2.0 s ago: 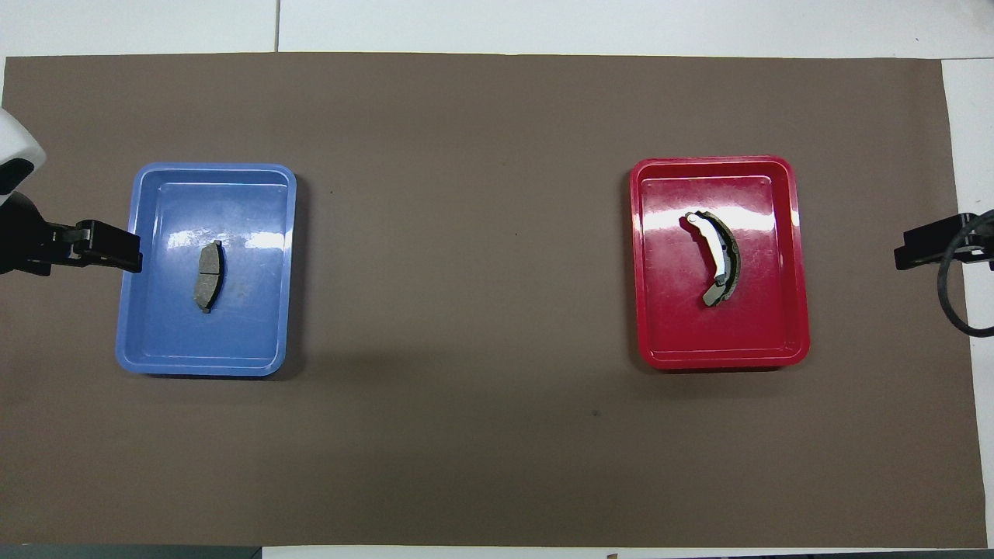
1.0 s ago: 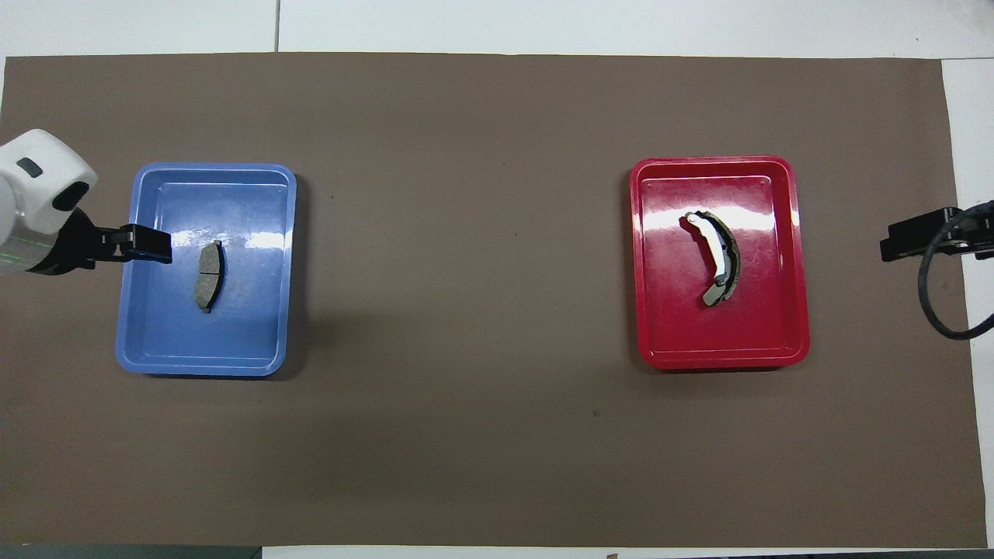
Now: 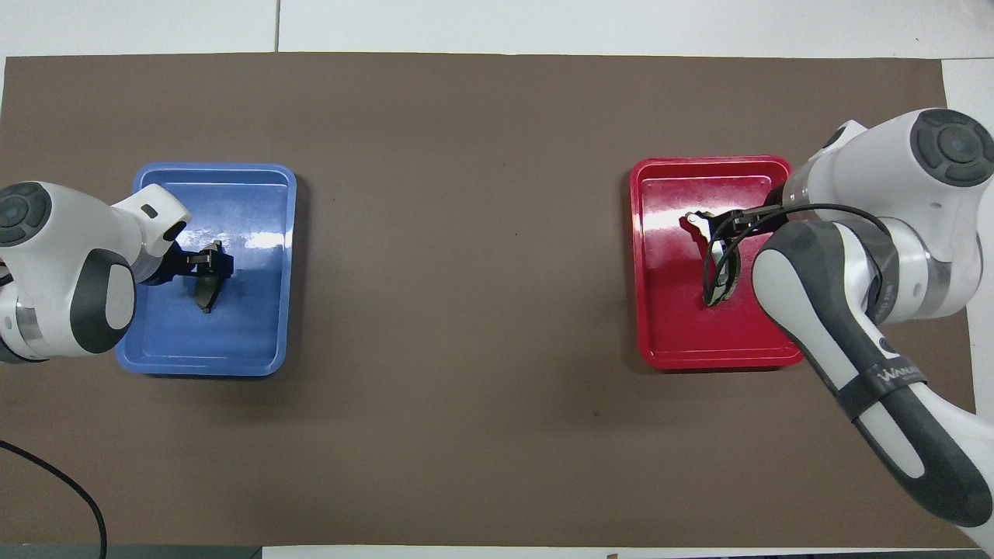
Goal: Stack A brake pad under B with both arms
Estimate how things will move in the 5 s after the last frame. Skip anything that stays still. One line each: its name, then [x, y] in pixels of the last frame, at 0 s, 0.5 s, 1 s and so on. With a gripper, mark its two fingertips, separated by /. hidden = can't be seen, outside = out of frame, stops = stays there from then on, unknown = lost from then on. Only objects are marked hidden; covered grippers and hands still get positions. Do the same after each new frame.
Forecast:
small grey brake pad: [210, 275] [210, 275] [207, 276] [201, 271] [225, 222] [408, 240] [474, 256] [497, 266] stops
long curved brake shoe: [714, 256] [714, 256] [714, 256] [714, 256] [714, 256] [714, 256] [735, 248] [740, 254] [730, 266] [719, 261] [707, 252]
robot's left gripper: [223, 268]/[168, 272] [228, 271]/[179, 273] [215, 270]/[191, 271] [208, 266]/[184, 267] [237, 213]/[212, 216] [414, 224]/[388, 230] [497, 244]/[473, 248] [506, 256]/[484, 260] [507, 258]/[485, 262] [512, 253]/[473, 259] [486, 222]/[428, 232]
robot's right gripper: [778, 226]/[719, 233] [751, 242]/[698, 249] [741, 250]/[696, 256] [737, 254]/[699, 261] [735, 259]/[704, 265] [732, 261]/[709, 266] [750, 246]/[726, 252] [761, 254]/[736, 262] [754, 266]/[730, 273] [743, 260]/[719, 269] [739, 249]/[715, 258]

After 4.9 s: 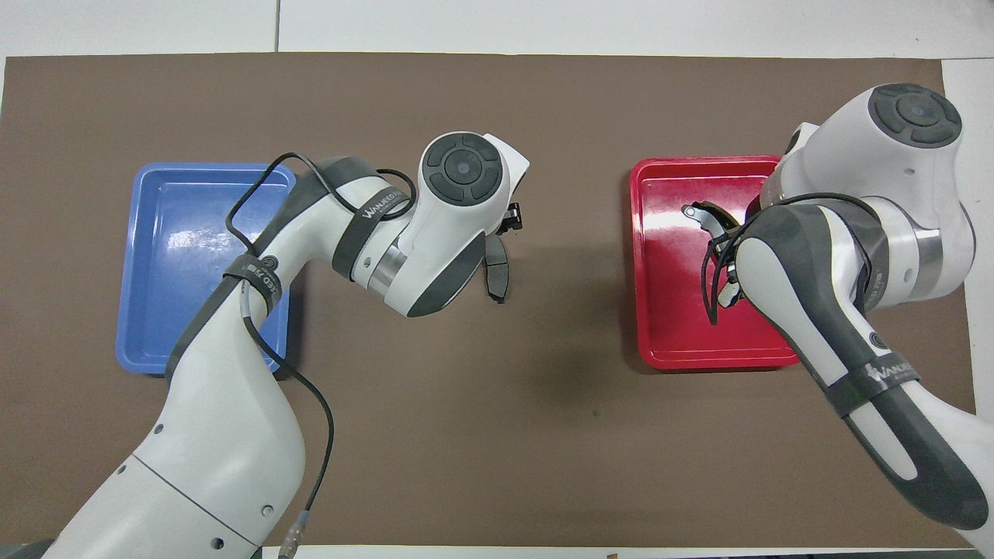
long curved brake shoe: [719, 253] [667, 249] [544, 259] [513, 258] [494, 256] [494, 258] [495, 261] [495, 266] stops
robot's left gripper: [496, 227]/[441, 237] [399, 212]/[329, 218] [171, 195]/[82, 202] [105, 203]/[12, 208] [110, 207]/[17, 212] [114, 210]/[22, 215] stops
robot's right gripper: [744, 253]/[719, 262] [690, 249]/[665, 257] [566, 264]/[540, 269] [515, 261]/[491, 265] [513, 260]/[489, 264] [514, 260]/[491, 264] [516, 263]/[493, 266] [517, 267]/[494, 271] [525, 272]/[489, 278] [572, 245]/[512, 253] [764, 230]/[693, 231]

